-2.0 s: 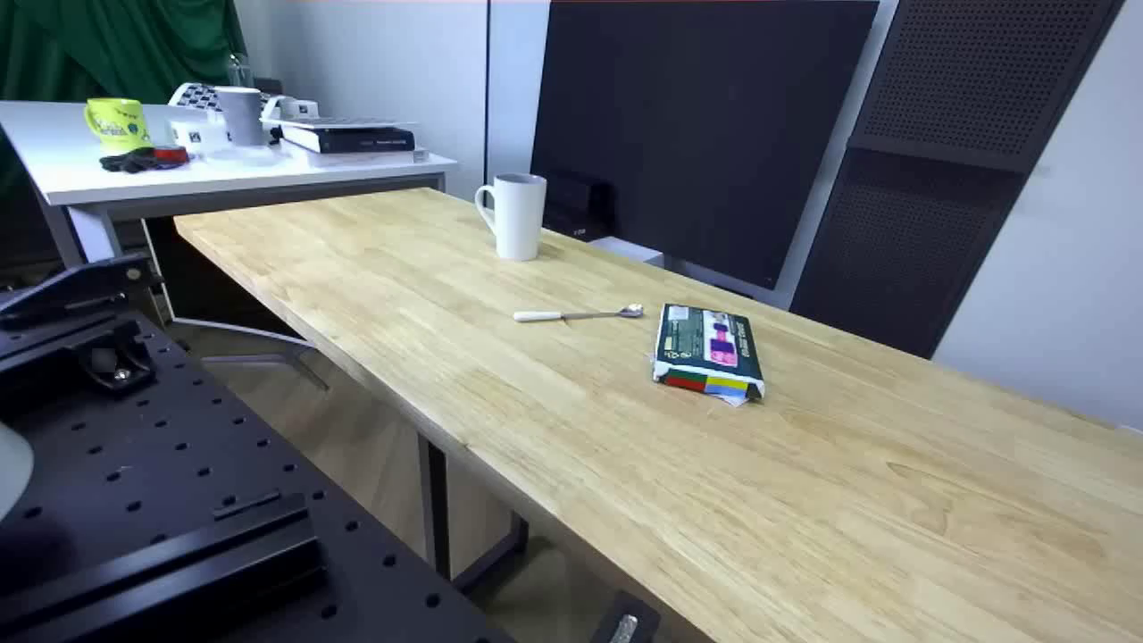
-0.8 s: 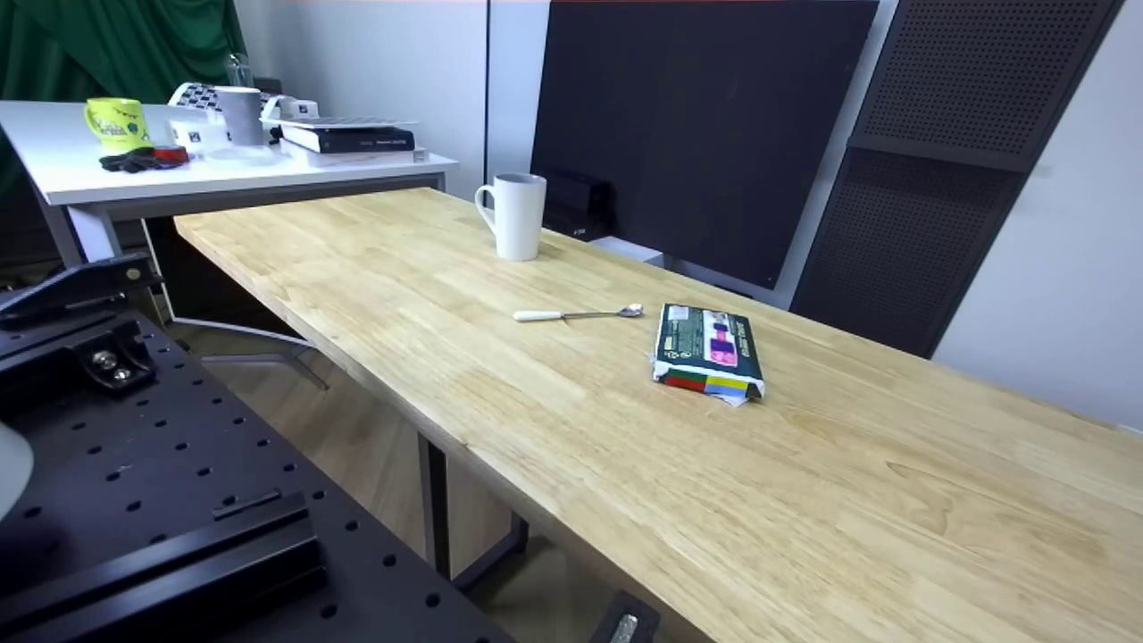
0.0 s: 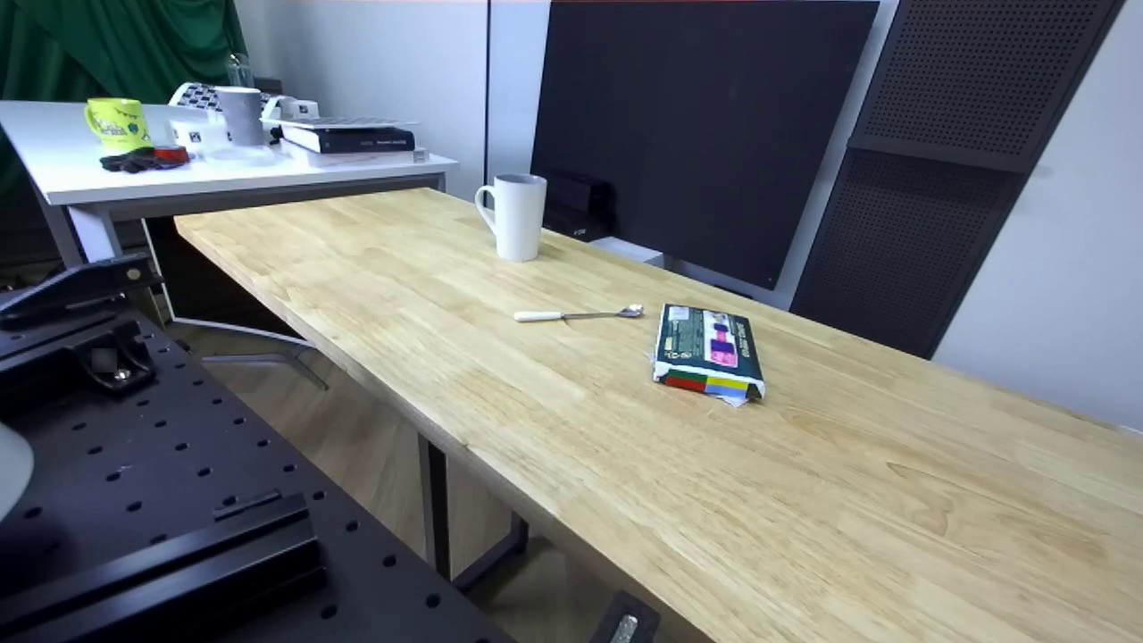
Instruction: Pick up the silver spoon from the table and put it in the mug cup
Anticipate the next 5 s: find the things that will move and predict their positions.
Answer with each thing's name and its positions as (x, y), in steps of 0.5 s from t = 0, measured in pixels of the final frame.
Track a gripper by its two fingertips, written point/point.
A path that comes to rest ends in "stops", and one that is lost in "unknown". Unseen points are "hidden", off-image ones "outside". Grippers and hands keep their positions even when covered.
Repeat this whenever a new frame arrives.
gripper: outside outside outside outside outside (589, 42)/(565, 37) (605, 113)/(586, 96) (581, 187)/(563, 168) (580, 200)/(560, 181) (577, 211)/(561, 190) (587, 220)/(577, 196)

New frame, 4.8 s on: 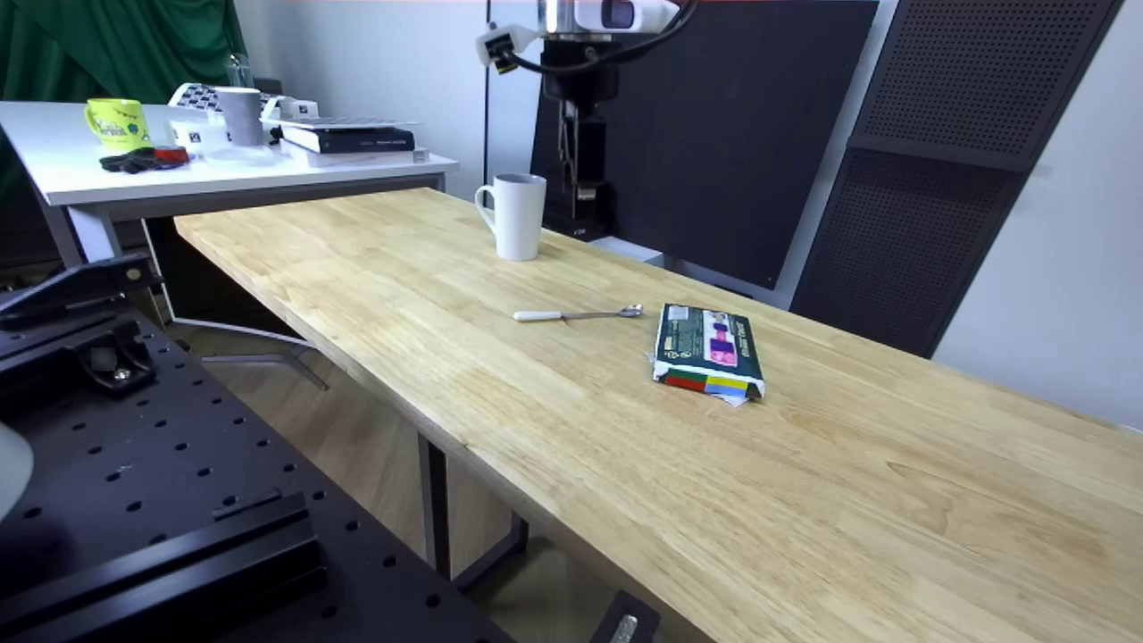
silver spoon with white handle: (579, 314) (579, 314) (579, 314) (579, 314) (579, 314) (579, 314) (579, 314) (579, 314) (579, 313) (581, 304) (585, 270)
gripper: (584, 217)/(574, 194) (573, 232)/(564, 209) (552, 258)/(542, 236) (555, 273)/(544, 249) (551, 295)/(542, 269) (551, 307)/(544, 280) (551, 314)/(545, 287) (546, 321)/(540, 294) (540, 319)/(537, 306) (543, 316)/(542, 312) (550, 271)/(549, 267)

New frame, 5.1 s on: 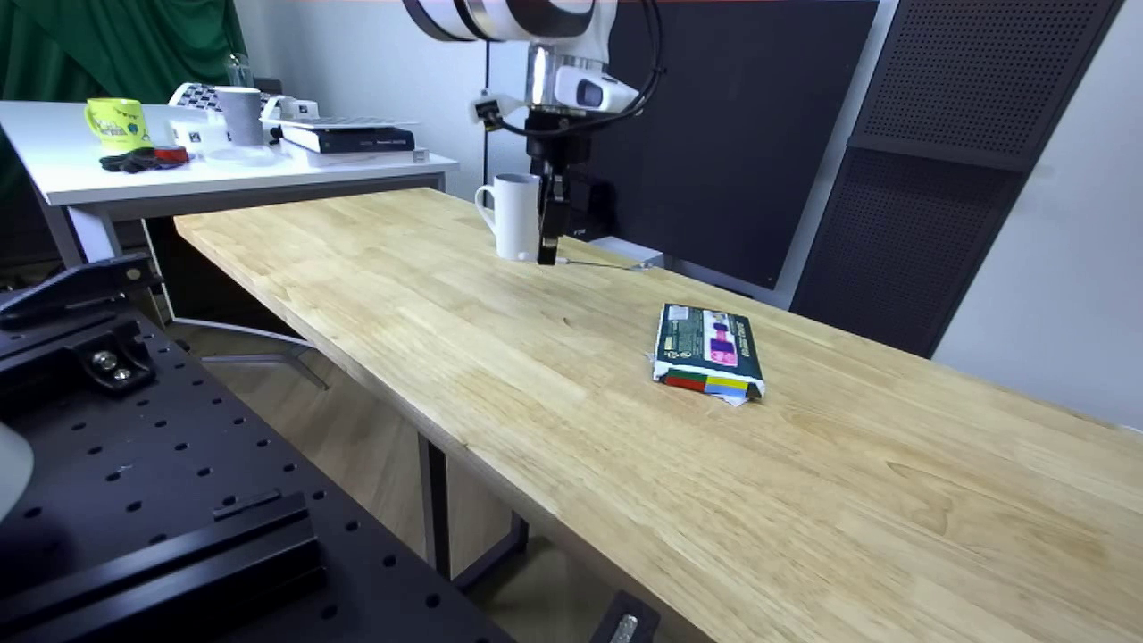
silver spoon with white handle: (584, 263) (535, 199) (514, 140) (517, 100) (510, 92) stops
gripper: (548, 262)/(547, 259) (498, 192)/(499, 190) (473, 116)/(476, 114) (488, 69)/(492, 68) (471, 58)/(475, 57) (470, 62)/(475, 61) (471, 61)/(475, 60) (471, 61)/(475, 60) (471, 61)/(476, 61) (473, 53)/(478, 53) (481, 56)/(486, 56)

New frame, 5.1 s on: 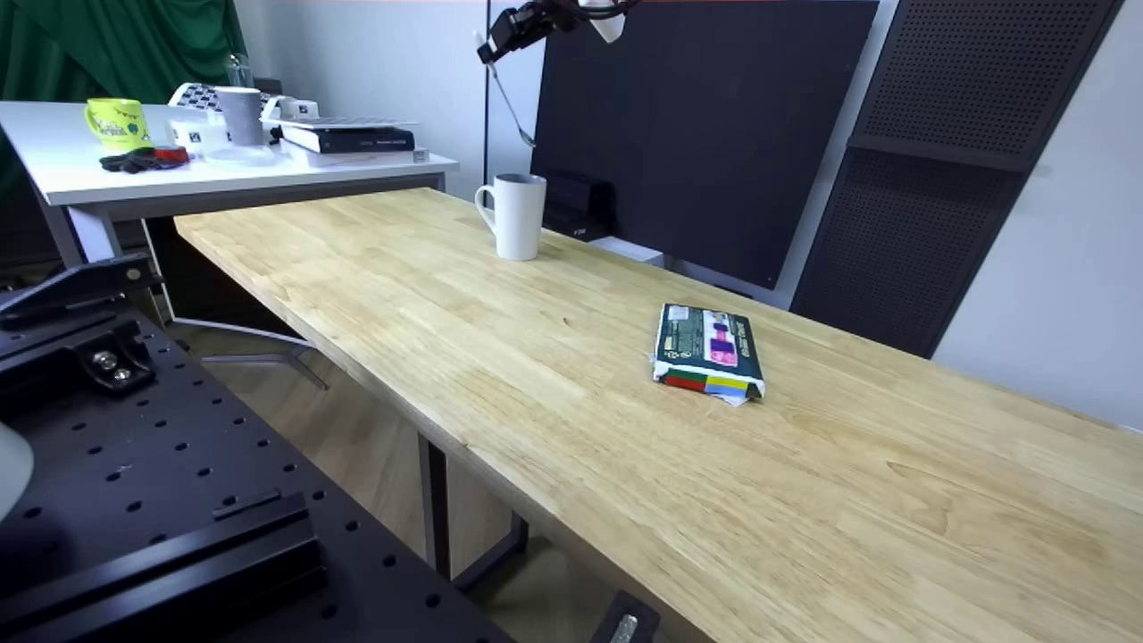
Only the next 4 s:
silver spoon with white handle: (504, 91) (509, 113) (512, 127) (518, 139) (516, 159) (514, 180) (513, 195) stops
gripper: (482, 61)/(487, 60) (490, 86)/(494, 86) (496, 100)/(500, 99) (503, 107)/(507, 106) (500, 103)/(517, 101) (463, 96)/(480, 94) (460, 74)/(458, 80) (494, 40)/(470, 68) (514, 42)/(465, 57)

